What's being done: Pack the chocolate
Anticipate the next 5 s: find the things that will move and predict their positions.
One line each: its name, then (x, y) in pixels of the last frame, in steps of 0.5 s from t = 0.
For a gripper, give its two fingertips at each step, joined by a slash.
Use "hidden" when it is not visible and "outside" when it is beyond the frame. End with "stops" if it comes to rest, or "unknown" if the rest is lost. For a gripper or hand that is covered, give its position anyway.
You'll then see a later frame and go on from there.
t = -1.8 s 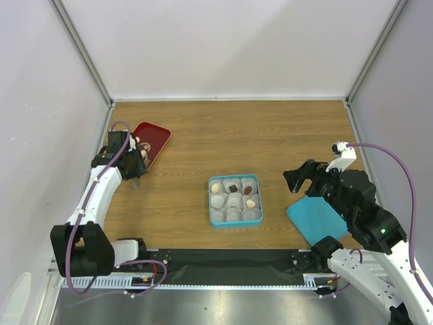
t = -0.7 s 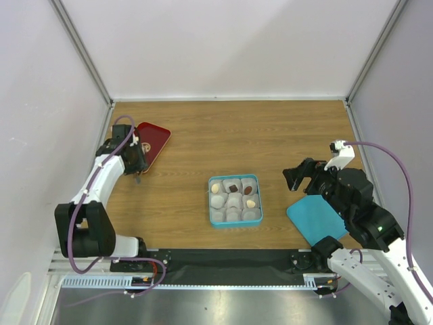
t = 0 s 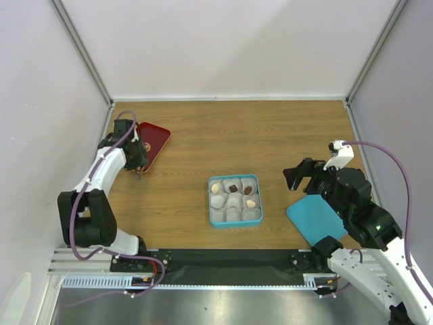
metal tongs: (141, 165) (141, 166) (141, 167) (139, 160) (152, 154) (182, 166) (213, 196) (215, 200) (216, 195) (186, 170) (148, 153)
square white chocolate: hidden hidden hidden hidden hidden (178, 137) hidden (237, 195) (237, 198) (235, 199) (233, 199)
robot's left gripper: (136, 168)/(144, 165) (136, 168)/(145, 166) (137, 169)/(145, 167) (135, 168)/(142, 166) (139, 163)/(146, 162) (181, 160)/(189, 162) (205, 199)/(212, 203) (208, 204)/(215, 208) (206, 205)/(215, 210) (195, 161)/(205, 164) (134, 166)/(144, 163)
robot's right gripper: (285, 170)/(308, 170) (285, 169)/(308, 170) (285, 169)/(308, 170) (286, 170)/(309, 170) (286, 170)/(309, 171) (289, 169)/(312, 170) (291, 170)/(314, 172) (293, 169)/(317, 170) stops

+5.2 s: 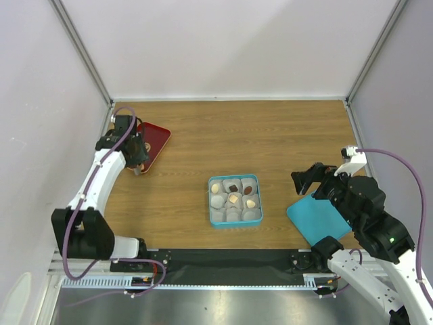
metal tongs: (138, 154) (140, 156) (140, 155) (140, 155) (150, 151) (186, 168) (189, 190) (193, 204) (196, 208) (198, 200) (182, 179)
square dark chocolate: hidden hidden hidden hidden hidden (204, 154) (215, 172) (217, 190) (218, 198) (218, 203) (218, 206)
robot's left gripper: (133, 164)/(144, 161) (137, 163)/(146, 161) (137, 159)/(146, 156) (138, 159)/(146, 157) (146, 157)/(153, 156) (179, 171)/(185, 172) (182, 193)/(188, 196) (184, 208)/(189, 211) (188, 211)/(194, 214) (190, 205)/(197, 209) (181, 170)/(192, 172)

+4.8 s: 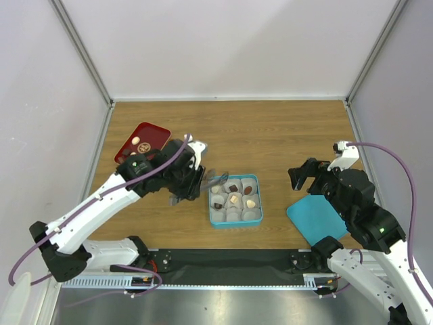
metal tongs: (198, 189) (149, 158) (129, 155) (130, 163) (134, 168) (135, 168) (136, 167) (138, 168) (138, 169) (140, 163) (165, 157)
rounded white chocolate: (134, 156) hidden hidden hidden hidden hidden hidden hidden hidden hidden (204, 138)
robot's left gripper: (188, 189)/(198, 194) (144, 152)/(154, 150) (124, 164)/(134, 160) (128, 173)/(137, 170) (131, 173)/(140, 170) (136, 172)/(143, 169) (135, 169)/(144, 166) (137, 171)/(146, 169) (139, 173)/(147, 172) (139, 166)/(145, 164) (154, 158)/(161, 158)

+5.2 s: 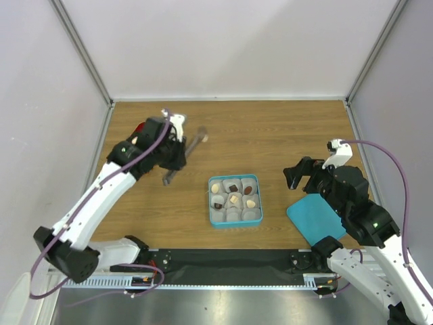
metal tongs: (185, 156) (212, 201) (221, 213) (223, 216) (225, 217) (225, 212) (221, 189) (154, 149) (135, 157) (128, 160) (126, 165)
rounded white chocolate: (204, 138) (243, 189) (253, 205) (253, 210) (254, 213) stops
robot's left gripper: (179, 161)/(185, 163) (203, 205)/(207, 209) (213, 214)/(217, 219) (216, 217)/(220, 222) (216, 217)/(221, 223) (214, 215)/(221, 222) (218, 198)/(225, 204) (151, 154)/(159, 153) (130, 166)/(139, 163) (123, 165)/(132, 162) (121, 170)/(129, 167)
robot's right gripper: (285, 169)/(309, 170) (290, 164)/(314, 166) (292, 165)/(317, 167) (293, 165)/(317, 167) (293, 165)/(318, 167) (295, 165)/(320, 167) (296, 165)/(320, 167) (290, 167)/(314, 168) (288, 167)/(311, 168) stops

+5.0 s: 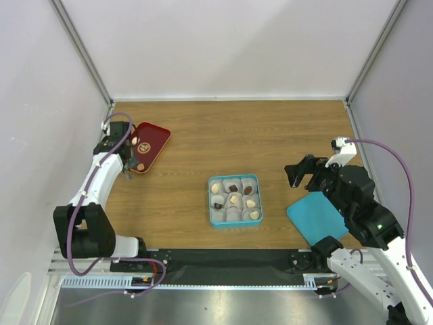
metal tongs: (126, 165) (126, 167) (125, 163) (124, 166) (125, 168) (125, 168) (130, 158) (197, 174) (206, 207) (206, 212) (206, 213)
brown milk chocolate: hidden hidden hidden hidden hidden hidden hidden hidden (237, 202) (235, 208) (235, 210)
robot's left gripper: (121, 170)/(129, 167) (121, 170)/(129, 168) (119, 168)/(127, 165) (119, 170)/(127, 168) (120, 173)/(128, 171) (123, 173)/(129, 171) (120, 162)/(126, 160) (193, 178)/(197, 180) (199, 209)/(203, 213) (199, 213)/(203, 217) (199, 214)/(204, 218)
robot's right gripper: (286, 166)/(310, 166) (287, 166)/(310, 166) (287, 166)/(310, 166) (287, 166)/(311, 166) (288, 166)/(311, 166) (289, 166)/(312, 166) (289, 166)/(312, 166) (291, 165)/(316, 167) (293, 164)/(318, 165) (297, 165)/(322, 166) (297, 164)/(323, 166)

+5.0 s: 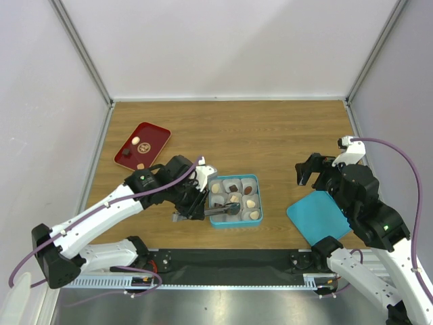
metal tongs: (206, 213) (205, 213) (199, 167) (153, 158) (133, 156) (132, 159) (132, 160) (134, 159) (156, 153) (188, 171) (198, 192)
robot's left gripper: (199, 214)/(204, 218) (197, 214)/(203, 219) (192, 169)/(199, 172) (128, 163)/(138, 160) (128, 165)/(137, 161) (126, 166)/(135, 162) (129, 165)/(136, 161) (128, 166)/(135, 163) (157, 157)/(164, 157) (181, 176)/(187, 178) (191, 195)/(196, 199)
robot's right gripper: (297, 164)/(323, 166) (298, 164)/(323, 166) (297, 164)/(323, 166) (295, 165)/(319, 165) (294, 165)/(318, 165) (293, 165)/(318, 165) (294, 164)/(318, 165) (294, 164)/(319, 164) (294, 163)/(319, 163) (291, 161)/(315, 162) (289, 161)/(314, 162)

